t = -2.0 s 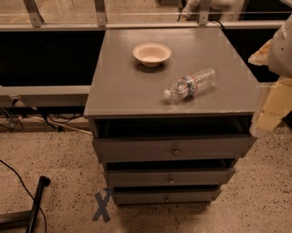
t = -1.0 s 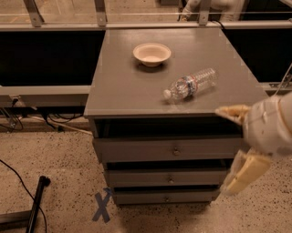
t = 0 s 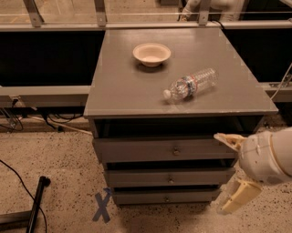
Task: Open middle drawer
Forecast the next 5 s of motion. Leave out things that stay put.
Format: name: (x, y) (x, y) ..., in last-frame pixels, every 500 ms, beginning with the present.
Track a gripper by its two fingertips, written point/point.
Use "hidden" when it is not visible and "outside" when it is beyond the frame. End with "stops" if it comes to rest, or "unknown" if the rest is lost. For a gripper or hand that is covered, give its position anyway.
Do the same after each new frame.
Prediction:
robot gripper: (214, 136)/(220, 213) (224, 163)/(224, 228) (229, 174)/(232, 231) (210, 173)/(212, 231) (202, 174)/(203, 231) (200, 175)/(201, 231) (197, 172)/(203, 225) (196, 166)/(203, 216) (198, 163)/(206, 210) (202, 161)/(209, 205) (207, 160)/(209, 202)

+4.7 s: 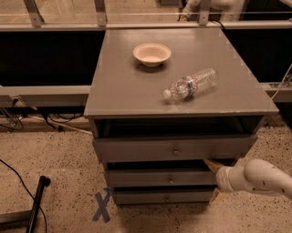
gray drawer with round knob: (170, 174) (170, 174) (170, 174) (170, 174) (170, 174) (170, 175) (170, 177) (170, 177) (170, 179) (171, 181) (171, 182)
robot gripper: (204, 160)/(210, 204) (206, 160)/(208, 201) (205, 160)/(206, 200) (205, 162)/(205, 195) (205, 163)/(205, 191) (205, 165)/(205, 188) (206, 167)/(206, 191) (206, 168)/(206, 191) (209, 172)/(209, 194) (214, 178)/(214, 202) (218, 185)/(219, 215)

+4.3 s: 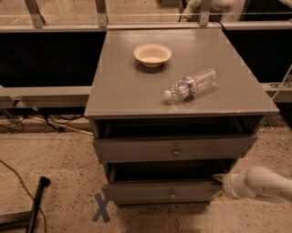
robot gripper: (212, 176)/(212, 197) (216, 183)/(218, 211) (221, 190)/(223, 224) (219, 193)/(222, 231) (204, 194)/(209, 212) (201, 184)/(205, 212) (202, 172)/(210, 223) (200, 172)/(209, 222) (198, 172)/(205, 221) (193, 171)/(199, 219) (188, 171)/(193, 218)

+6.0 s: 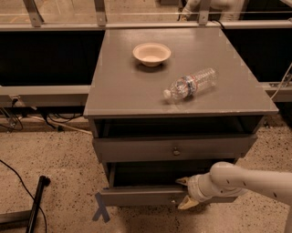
gray drawer with round knob: (171, 183) (171, 184) (172, 186) (172, 188) (172, 193) stops
robot gripper: (176, 181)/(178, 208) (176, 183)/(179, 209) (177, 186)/(180, 213) (178, 192)/(182, 221) (179, 200)/(184, 230) (181, 198)/(185, 227) (182, 194)/(186, 216) (184, 189)/(187, 201) (186, 183)/(187, 187) (181, 184)/(182, 188) (177, 190)/(178, 194)

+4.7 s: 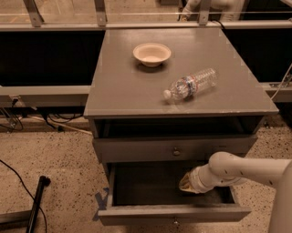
gray drawer with round knob: (173, 193) (173, 193) (173, 196) (174, 198) stops
robot gripper: (179, 185)/(180, 188) (176, 193)/(177, 197) (175, 201)/(176, 205) (175, 207)/(176, 211) (176, 209)/(177, 213) (176, 209)/(177, 213) (176, 209)/(177, 213) (176, 209)/(177, 213) (176, 209)/(177, 213) (175, 205)/(177, 214) (172, 194)/(178, 215)

